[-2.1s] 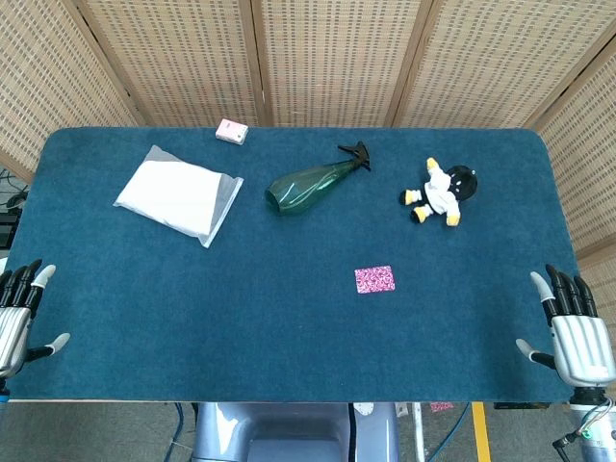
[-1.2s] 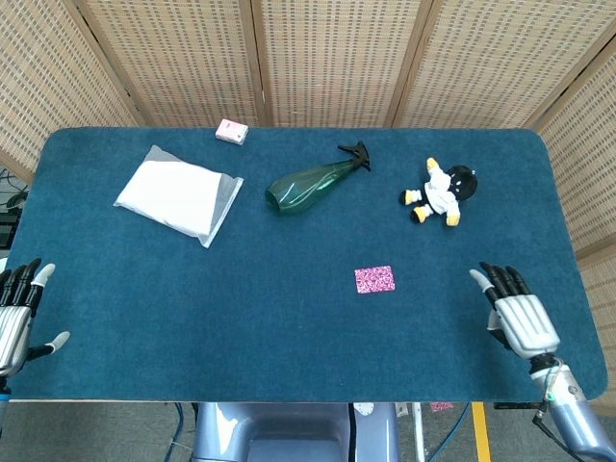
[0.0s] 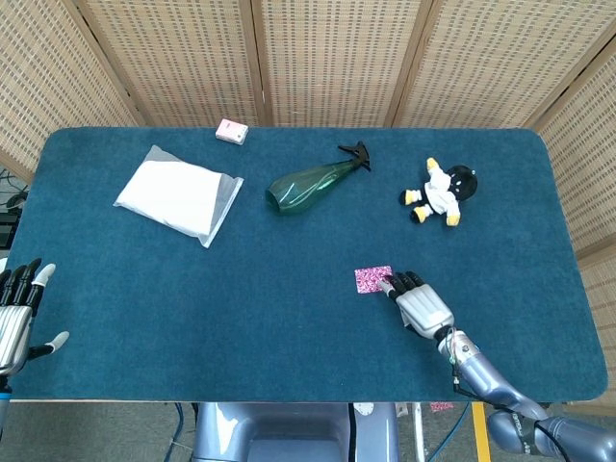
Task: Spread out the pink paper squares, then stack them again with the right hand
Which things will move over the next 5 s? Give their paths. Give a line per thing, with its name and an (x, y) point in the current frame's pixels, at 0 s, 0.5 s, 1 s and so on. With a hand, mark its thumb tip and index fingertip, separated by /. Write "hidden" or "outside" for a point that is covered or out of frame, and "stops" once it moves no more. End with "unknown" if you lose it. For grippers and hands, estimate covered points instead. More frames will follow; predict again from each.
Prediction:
pink patterned paper square: (374, 279) (374, 282) (370, 296) (363, 320) stops
pink patterned paper square: (374, 279) (374, 280) (373, 285) (373, 285) (373, 285) (376, 286) (384, 291) (401, 303) (414, 308) stops
right robot hand: (402, 318)/(379, 282) (401, 320)/(377, 287) (398, 333)/(374, 302) (395, 351)/(369, 322) (394, 326)/(365, 295) (392, 321)/(364, 291) (401, 328)/(376, 297) (421, 337)/(396, 307) (427, 332)/(403, 303) (403, 305)/(384, 269) (385, 296)/(371, 258)

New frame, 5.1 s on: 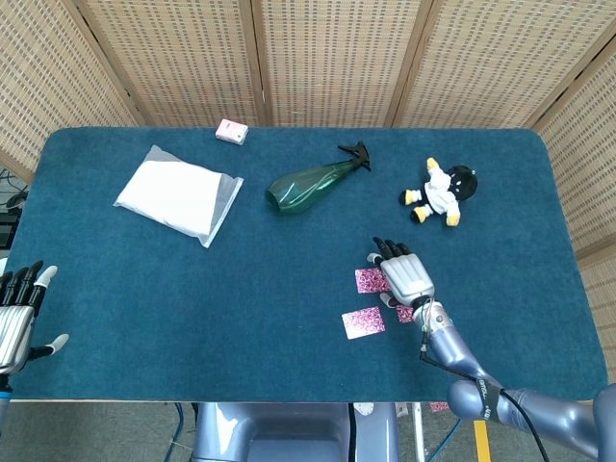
pink patterned paper square: (374, 280) (374, 280) (374, 280) (374, 280) (374, 280) (375, 278) (374, 278) (372, 279) (369, 299) (365, 319) (366, 322)
right robot hand: (381, 295)/(369, 258) (377, 295)/(365, 258) (377, 295)/(363, 261) (376, 295)/(363, 264) (375, 294)/(364, 264) (376, 291)/(366, 263) (375, 289)/(366, 263) (373, 291)/(363, 265) (373, 310)/(360, 284) (369, 328)/(356, 303) (370, 332)/(357, 307)

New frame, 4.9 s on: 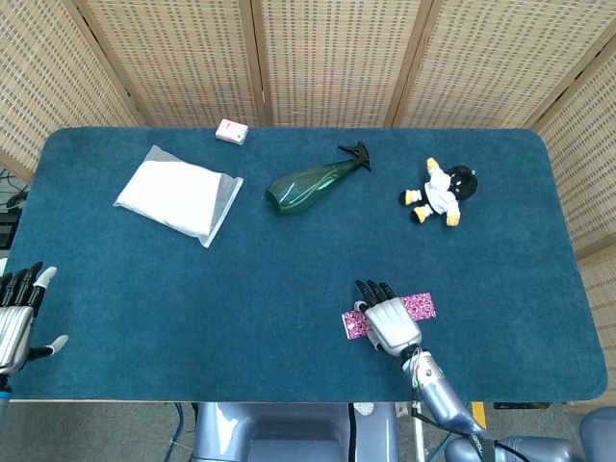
right robot hand: (369, 332)/(355, 307) (373, 335)/(359, 307) (373, 337)/(360, 307) (377, 333)/(363, 301) (395, 323)/(381, 292) (415, 320)/(400, 289) (417, 323)/(401, 293) (417, 323)/(402, 292) (414, 321)/(402, 291) (412, 318)/(400, 290) (403, 321)/(391, 294)

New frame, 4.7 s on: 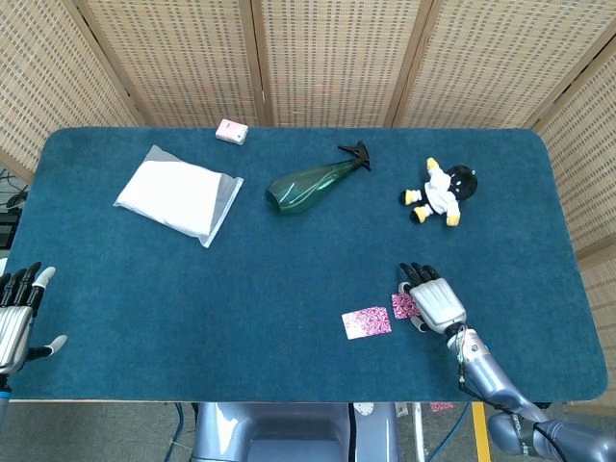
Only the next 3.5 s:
pink patterned paper square: (411, 304) (400, 310) (382, 317) (366, 323) stops
right robot hand: (412, 318)/(399, 290) (397, 324)/(385, 297) (380, 328)/(369, 302) (367, 330)/(356, 304) (368, 332)/(355, 305) (368, 333)/(354, 304) (369, 337)/(354, 304) (375, 332)/(360, 295)

